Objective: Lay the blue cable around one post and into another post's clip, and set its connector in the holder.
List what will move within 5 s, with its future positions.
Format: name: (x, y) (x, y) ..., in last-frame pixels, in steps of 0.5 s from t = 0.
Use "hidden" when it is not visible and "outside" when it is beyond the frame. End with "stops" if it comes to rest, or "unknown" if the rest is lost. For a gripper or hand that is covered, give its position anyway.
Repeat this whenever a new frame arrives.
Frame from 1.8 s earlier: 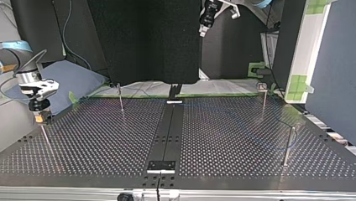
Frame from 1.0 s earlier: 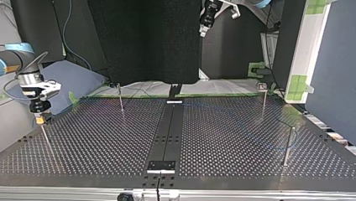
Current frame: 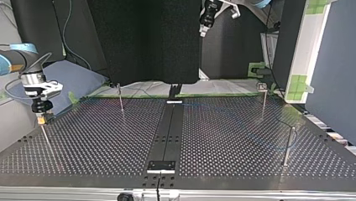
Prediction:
robot's right gripper: (46, 119) (47, 119) (46, 120) (46, 120) (46, 120) (45, 121) (46, 120) (46, 120) (43, 120) (41, 120) (38, 119)

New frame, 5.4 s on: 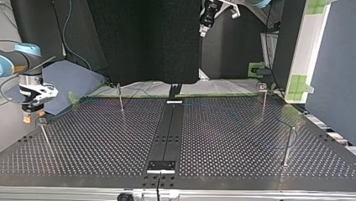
robot's left gripper: (202, 33) (202, 33) (199, 31) (197, 29) (197, 34) (198, 46) (206, 48) (215, 49) stops
robot's right gripper: (34, 116) (31, 108) (27, 107) (40, 102) (73, 83) (93, 78) (106, 77) (122, 64) (140, 54) (137, 55) (134, 59)

